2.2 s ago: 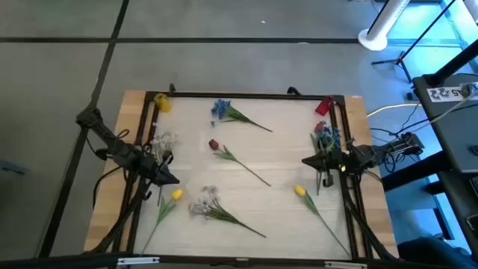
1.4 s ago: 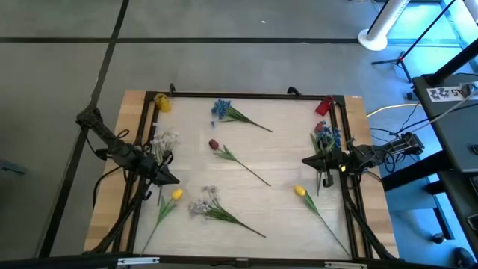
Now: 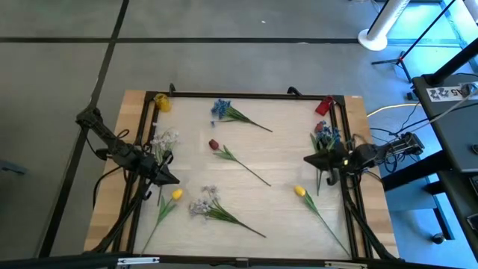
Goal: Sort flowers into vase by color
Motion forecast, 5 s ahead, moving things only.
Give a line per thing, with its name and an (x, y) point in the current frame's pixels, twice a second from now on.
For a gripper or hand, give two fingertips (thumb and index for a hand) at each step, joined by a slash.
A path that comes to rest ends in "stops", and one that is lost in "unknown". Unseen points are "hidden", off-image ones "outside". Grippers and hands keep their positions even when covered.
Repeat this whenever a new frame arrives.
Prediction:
blue flower bunch: (326, 150) (326, 150) (326, 150) (326, 150) (326, 150) (326, 150) (322, 140) (304, 132) (285, 135) (289, 133) (294, 132)
red tulip: (317, 152) (317, 152) (317, 152) (317, 152) (317, 152) (317, 152) (317, 145) (302, 140) (286, 143) (289, 139) (291, 135)
robot's right gripper: (305, 159)/(305, 158) (292, 158)/(292, 158) (295, 154)/(295, 154) (301, 183)/(306, 180) (318, 150)/(324, 149) (320, 147)/(327, 147) (323, 140)/(324, 140) (304, 136)/(305, 136) (291, 139)/(299, 137) (289, 150)/(296, 146) (300, 140)/(301, 139)

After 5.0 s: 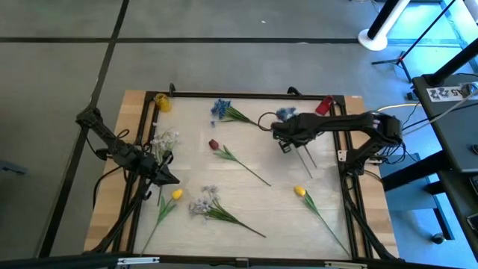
blue flower bunch: (294, 132) (299, 93) (328, 69) (311, 51) (342, 63) (331, 66) (326, 68) (325, 69) (326, 72) (324, 75) (310, 82)
red vase: (324, 106) (324, 106) hidden (324, 106) (324, 106) (323, 107) (323, 107) (322, 107) (318, 108) (311, 110) (301, 113)
robot's right gripper: (300, 140)/(301, 139) (304, 102)/(305, 102) (330, 82)/(330, 82) (312, 63)/(312, 63) (332, 72)/(332, 72) (329, 75)/(329, 75) (327, 79)/(328, 79) (328, 77)/(329, 76) (326, 81)/(327, 81) (317, 85)/(318, 85) (305, 90)/(311, 89)

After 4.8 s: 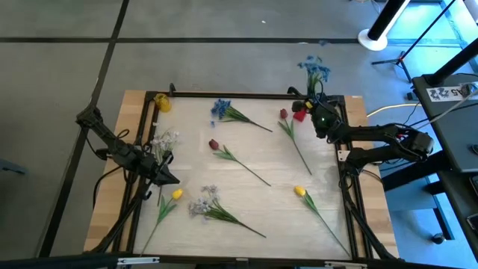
blue flower bunch: (313, 79) (305, 86) stops
red tulip: (291, 135) (291, 135) (291, 135) (291, 135) (291, 136) (289, 135) (279, 127) (278, 111) (299, 97) (310, 80) (307, 80)
robot's right gripper: (309, 88)/(311, 88) (300, 96)/(309, 94) (299, 113)/(308, 110) (288, 138)/(296, 136) (286, 133)/(294, 132) (290, 136)/(292, 135) (275, 126)/(276, 126) (273, 116)/(273, 116) (304, 95)/(304, 95) (312, 75)/(313, 75) (305, 80)/(305, 80)

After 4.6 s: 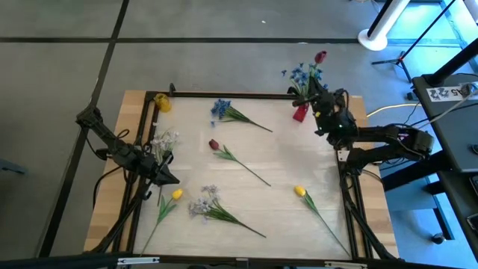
red tulip: (312, 76) (306, 81) (301, 86) (302, 92) stops
blue flower bunch: (235, 114) (235, 114) (235, 114) (235, 114) (235, 114) (235, 114) (235, 114) (235, 114) (235, 114) (236, 117) (247, 130)
robot's right gripper: (311, 75)/(311, 75) (304, 81)/(304, 81) (301, 88)/(302, 88) (299, 98)/(307, 95) (294, 110)/(303, 105) (277, 138)/(284, 129) (250, 147)/(255, 137) (247, 131)/(253, 124) (258, 130)/(264, 124) (261, 132)/(264, 129) (273, 149)/(274, 148)

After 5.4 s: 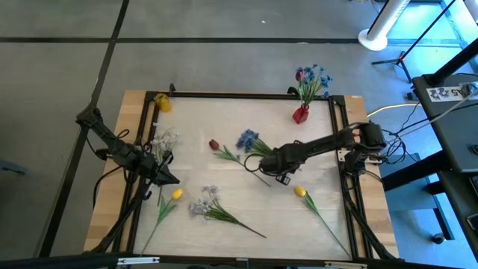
blue flower bunch: (260, 148) (261, 149) (260, 150) (256, 149) (269, 135) (295, 112) (321, 88) (322, 84) (317, 85) (313, 87) (312, 88)
human hand: outside outside outside outside outside outside outside outside (235, 16)/(229, 17) (316, 33)/(311, 35) (367, 44)/(361, 47)
robot's right gripper: (291, 164)/(292, 162) (272, 160)/(278, 150) (260, 154)/(266, 143) (261, 154)/(262, 151) (247, 134)/(247, 134) (281, 113)/(281, 113) (319, 90)/(319, 90) (316, 81)/(317, 81) (309, 86)/(309, 86) (305, 91)/(306, 91) (303, 93)/(309, 91)

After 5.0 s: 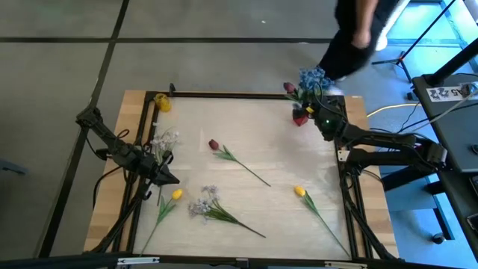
red tulip: (232, 158) (232, 158) (232, 158) (232, 158) (232, 158) (232, 158) (232, 158) (236, 158) (256, 159) (276, 160) (278, 158)
robot's right gripper: (303, 93)/(309, 91) (306, 103)/(316, 99) (293, 123)/(299, 116) (285, 148)/(287, 140) (263, 172)/(265, 163) (240, 168)/(244, 161) (230, 161)/(234, 155) (234, 159)/(235, 158) (274, 162)/(275, 160) (279, 164)/(283, 156) (277, 158)/(278, 156)

